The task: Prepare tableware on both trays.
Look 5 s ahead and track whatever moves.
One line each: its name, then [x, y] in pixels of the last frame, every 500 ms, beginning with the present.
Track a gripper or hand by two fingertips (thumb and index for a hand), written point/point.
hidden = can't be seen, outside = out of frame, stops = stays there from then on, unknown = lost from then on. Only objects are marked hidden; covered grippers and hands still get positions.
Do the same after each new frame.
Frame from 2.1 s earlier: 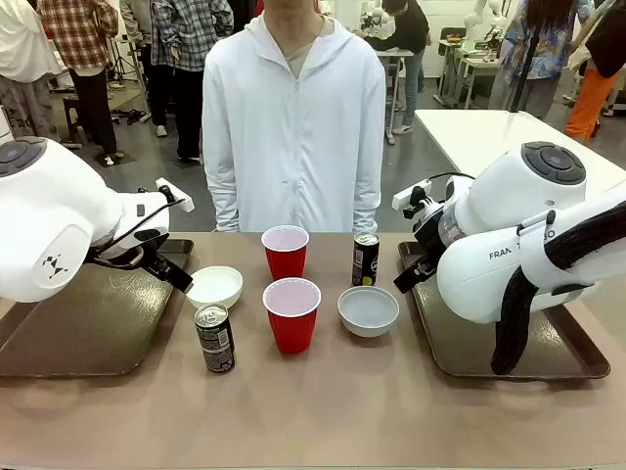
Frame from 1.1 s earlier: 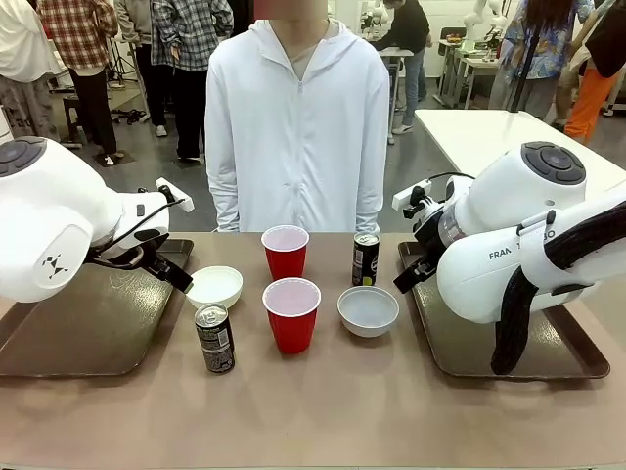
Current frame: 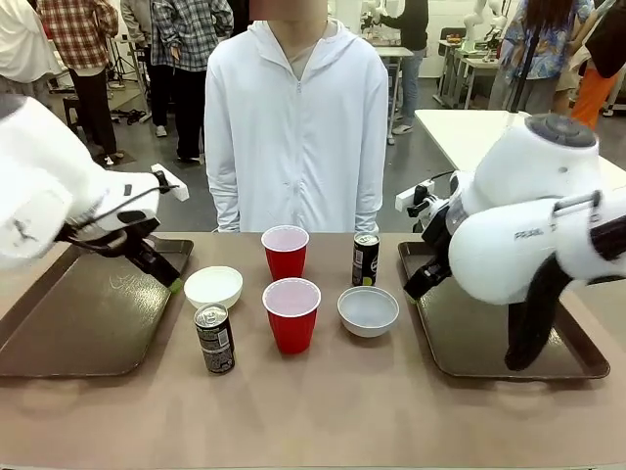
red plastic cup: [286, 254] [286, 254] [286, 254] [286, 254] [286, 254] [286, 254] [286, 254] [286, 254] [286, 254] [287, 256] [271, 164]
hand on the left: outside outside outside outside outside outside outside [248, 206]/[245, 218] [290, 219]/[264, 262] [296, 240]/[273, 275] [294, 176]/[288, 192]
robot's left gripper: [175, 285]/[144, 261] [118, 289]/[89, 265] [119, 290]/[90, 266] [107, 274]/[88, 281] [44, 252]/[37, 279] outside outside stops
robot's right gripper: [445, 273]/[412, 297] [481, 280]/[446, 307] [482, 281]/[447, 307] [501, 279]/[469, 277] [541, 280]/[526, 260] [583, 293]/[576, 269] [605, 302]/[601, 275] [605, 303]/[600, 277] [606, 303]/[601, 277] [606, 303]/[601, 277] [623, 299]/[609, 273]

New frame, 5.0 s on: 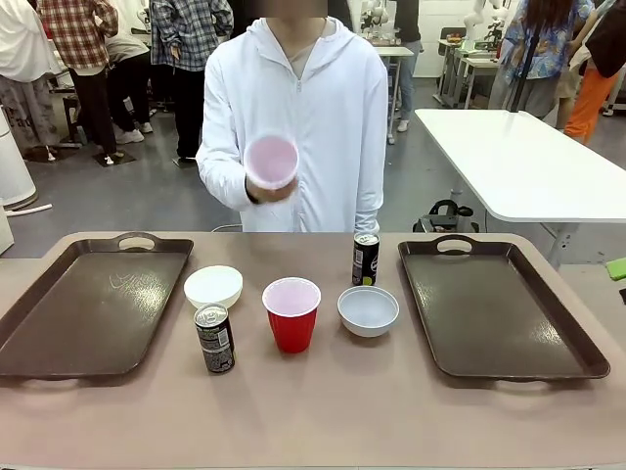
red plastic cup: [271, 164] [265, 121] [210, 169] [150, 205] [90, 240] [66, 255] stops
hand on the left: [294, 176]/[288, 192] [286, 140]/[273, 150] [217, 171]/[216, 193] [185, 191]/[179, 201] [154, 210]/[143, 210] outside outside outside outside outside outside
robot's right gripper: [623, 299]/[609, 273] [612, 266]/[573, 242] [564, 270]/[524, 250] [569, 257]/[528, 237] [473, 242]/[423, 235] [433, 256]/[386, 258] [433, 254]/[386, 255] [427, 286]/[380, 285] [411, 301]/[376, 301] [401, 313]/[388, 313] [391, 308]/[389, 308]

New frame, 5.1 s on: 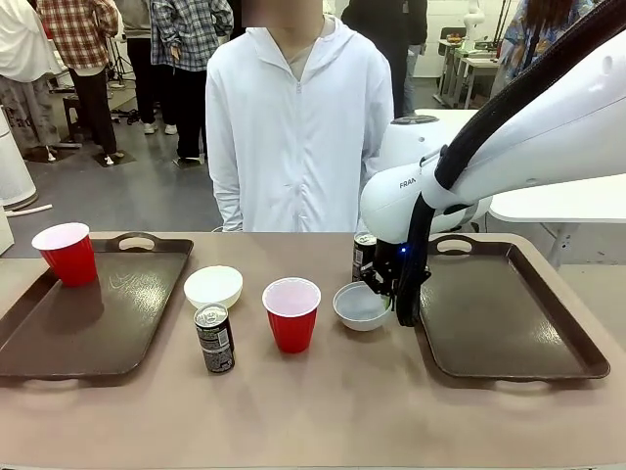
black soda can: [366, 259] [366, 260] [366, 260] [372, 253] [410, 254] [449, 255] [479, 256] stops
grey bowl: [363, 305] [389, 292] [422, 276] [494, 299] [495, 306] [497, 313] [495, 318] [481, 313] [472, 311] stops
hand on the right: outside [350, 240]/[369, 249] [345, 252]/[375, 264] [355, 256]/[375, 257] [395, 241]/[413, 243] [435, 226]/[451, 230] [467, 214]/[481, 219] outside outside outside outside
robot's right gripper: [391, 307]/[389, 307] [398, 301]/[396, 301] [451, 277]/[449, 277] [523, 303]/[520, 303] [524, 305]/[522, 305] [530, 317]/[527, 317] [530, 316]/[527, 316] [506, 312]/[503, 312] [507, 315]/[490, 313] [540, 298]/[496, 294] [563, 271]/[510, 270]

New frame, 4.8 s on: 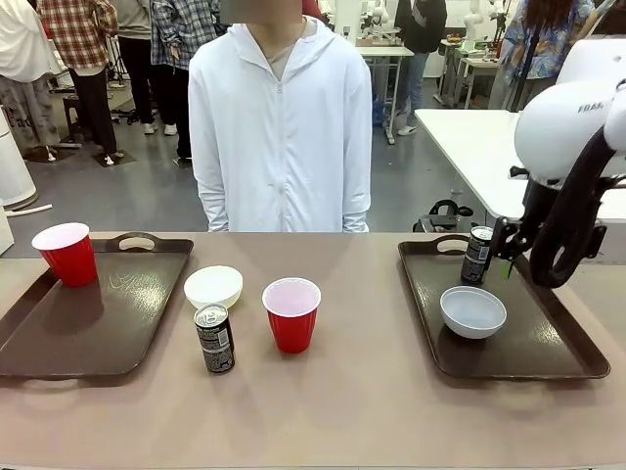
black soda can: [215, 339] [215, 339] [215, 339] [215, 339] [215, 339] [215, 339] [215, 338] [232, 221] [243, 176] [253, 157] [164, 205]
hand on the left: outside outside outside [235, 203]/[232, 214] [218, 246]/[204, 264] [232, 305]/[199, 332] [235, 323]/[203, 344] [240, 200]/[226, 229] [247, 155]/[243, 178] [254, 137]/[257, 152] [173, 183]/[153, 205]
robot's left gripper: outside outside outside outside outside outside [6, 280]/outside [45, 273]/[13, 269] [105, 247]/[67, 232] [164, 257]/[126, 242] [98, 300]/[65, 281]
robot's right gripper: [560, 276]/[508, 274] [561, 278]/[508, 276] [561, 278]/[508, 276] [563, 275]/[509, 272] [603, 271]/[561, 243] outside outside outside stops

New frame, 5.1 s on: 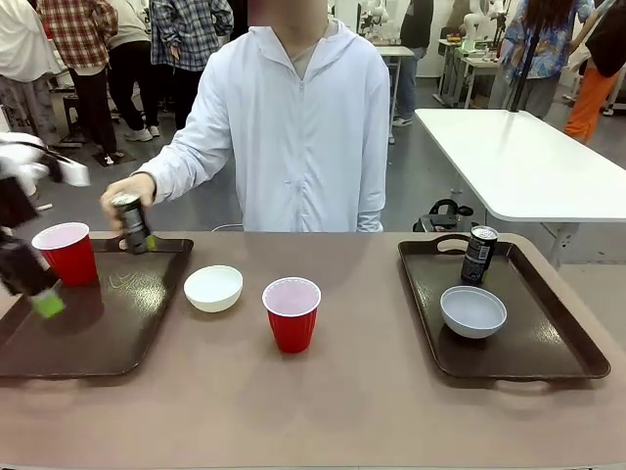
black soda can: [133, 223] [120, 253] [117, 258] stops
hand on the left: [146, 201]/[116, 226] [135, 238]/[101, 252] outside outside outside outside outside outside outside outside outside
hand on the right: outside outside outside outside outside outside outside outside [328, 201]/[329, 209] [321, 261]/[344, 282] [296, 283]/[321, 328]
robot's left gripper: [63, 310]/[34, 290] [25, 303]/outside [19, 306]/outside [63, 308]/[27, 292] [156, 266]/[110, 254] [159, 260]/[114, 250] [181, 263]/[138, 252] [206, 275]/[168, 264] [215, 286]/[178, 276] [205, 287]/[190, 283] [202, 284]/[196, 283]

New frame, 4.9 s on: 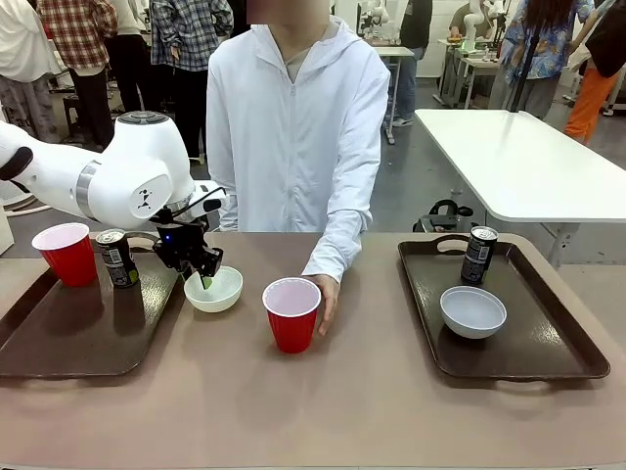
red plastic cup: [291, 314] [295, 301] [296, 168] [288, 91] [327, 130] [416, 216] [438, 258] stops
white bowl: [213, 289] [221, 288] [200, 279] [147, 277] [110, 291] [103, 304] [104, 320] stops
hand on the right: [295, 284]/[322, 332] [296, 279]/[318, 313] [314, 169]/[289, 196] [315, 98]/[276, 116] [343, 132]/[324, 150] [402, 207]/[433, 227] [412, 256]/[446, 250] [417, 207]/[424, 203] outside outside outside
robot's left gripper: [200, 284]/[198, 283] [200, 282]/[198, 281] [186, 274]/[184, 274] [122, 264]/[119, 264] [69, 287]/[67, 286] [76, 302]/[74, 302] [96, 315]/[55, 313] [94, 311]/[55, 310] [84, 281]/[32, 278] [79, 262]/[24, 258] [79, 262]/[25, 258]

